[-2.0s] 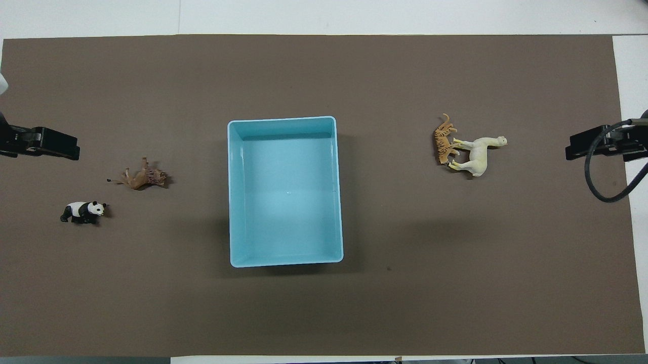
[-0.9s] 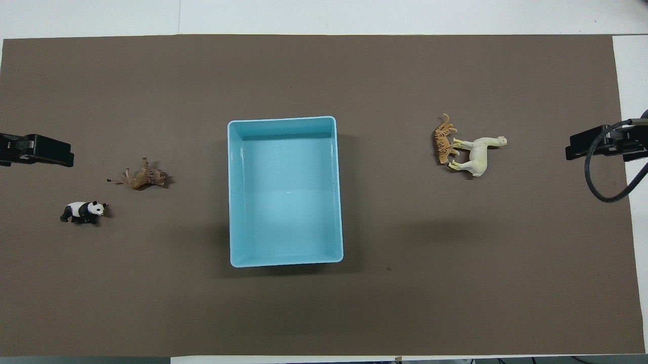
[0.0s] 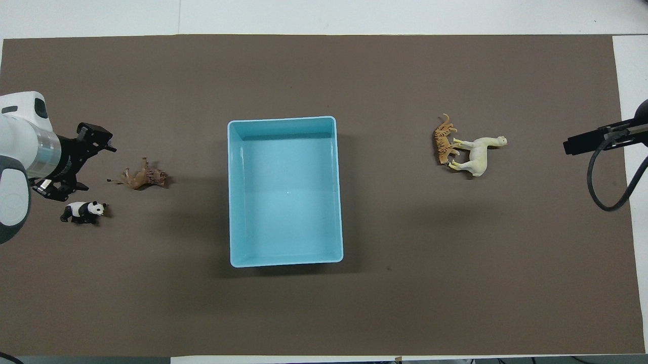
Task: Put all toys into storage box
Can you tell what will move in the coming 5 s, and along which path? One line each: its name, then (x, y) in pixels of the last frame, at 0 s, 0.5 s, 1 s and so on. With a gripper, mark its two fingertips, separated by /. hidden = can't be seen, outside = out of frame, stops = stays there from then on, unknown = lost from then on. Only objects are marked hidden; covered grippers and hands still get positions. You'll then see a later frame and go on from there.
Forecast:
brown toy lion: (144, 177) (144, 177) (144, 177) (144, 177) (144, 177) (142, 174) (145, 164) (172, 149) (236, 165) (272, 181) (276, 189)
cream toy llama: (477, 155) (477, 155) (477, 155) (477, 155) (477, 155) (477, 155) (477, 155) (479, 154) (486, 150) (504, 130) (470, 107)
robot's left gripper: (109, 149)/(83, 184) (127, 149)/(124, 187) (133, 159)/(138, 195) (137, 159)/(144, 193) (141, 161)/(149, 194) (142, 164)/(147, 182) (144, 164)/(145, 171) (180, 139)/(180, 145) (266, 156)/(265, 163) (271, 156)/(264, 183) (231, 141)/(210, 180)
robot's right gripper: (620, 136)/(569, 147) (573, 92)/(550, 133) (531, 81)/(536, 119) (506, 100)/(512, 134) (501, 115)/(508, 148) (491, 121)/(499, 152) (487, 124)/(495, 154) (490, 135)/(492, 146) (491, 135)/(493, 145) (520, 112)/(521, 123) (505, 97)/(499, 109)

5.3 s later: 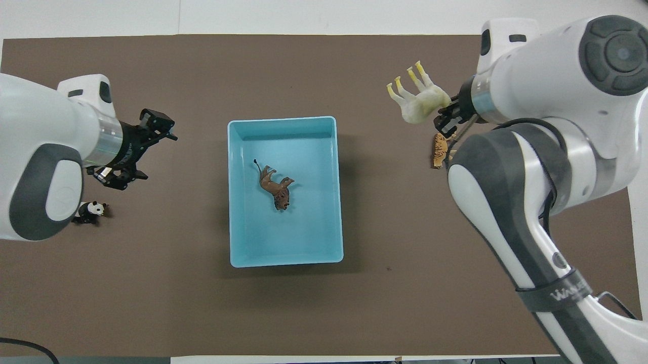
toy panda: (83, 211) (83, 211) (83, 211) (83, 211) (83, 211) (83, 211) (83, 213) (84, 216) (86, 198) (143, 168) (242, 167)
cream toy llama: (423, 100) (335, 128) (297, 143) (298, 147) (304, 170) stops
robot's left gripper: (169, 137)/(143, 173) (121, 155)/(99, 193) (75, 171)/(63, 209) (81, 183)/(72, 220) (79, 193)/(71, 229) (85, 198)/(77, 233) (88, 199)/(81, 233) (87, 206)/(84, 223) (75, 196)/(71, 213) (156, 149)/(150, 167) (247, 156)/(240, 173)
robot's right gripper: (449, 104)/(440, 113) (364, 152)/(352, 154) (320, 167)/(309, 167) (320, 167)/(304, 167) (356, 149)/(313, 153) (438, 110)/(398, 117) (450, 134)/(412, 134) (466, 140)/(429, 137) (460, 140)/(426, 135) (458, 150)/(426, 145) (446, 148)/(434, 146)

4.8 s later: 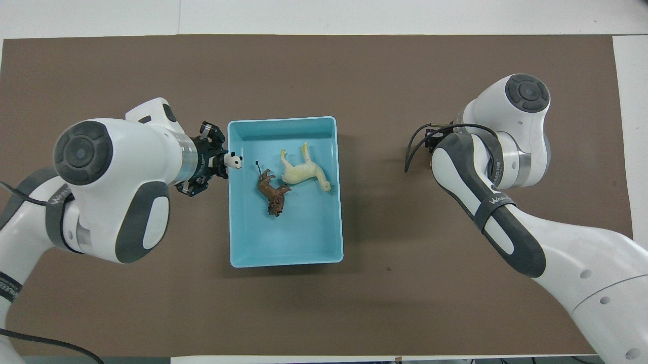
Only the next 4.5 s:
toy panda: (220, 162) (270, 174) (287, 181) stops
orange toy tiger: hidden (441, 142) hidden hidden hidden (311, 151) stops
robot's left gripper: (224, 150)/(217, 168) (270, 161)/(261, 180) (268, 158)/(249, 194) (178, 158)/(142, 188) (112, 175)/(60, 182) (102, 178)/(49, 181) (90, 175)/(36, 176) (97, 170)/(42, 169) (100, 173)/(45, 171) (100, 163)/(46, 162)
robot's right gripper: (447, 150)/(431, 147) (449, 137)/(437, 135) (359, 139)/(345, 134) (291, 156)/(278, 151) (324, 155)/(288, 142) (495, 112)/(443, 107) (605, 134)/(553, 130) (607, 142)/(555, 138) (619, 140)/(566, 136) (622, 141)/(568, 138)

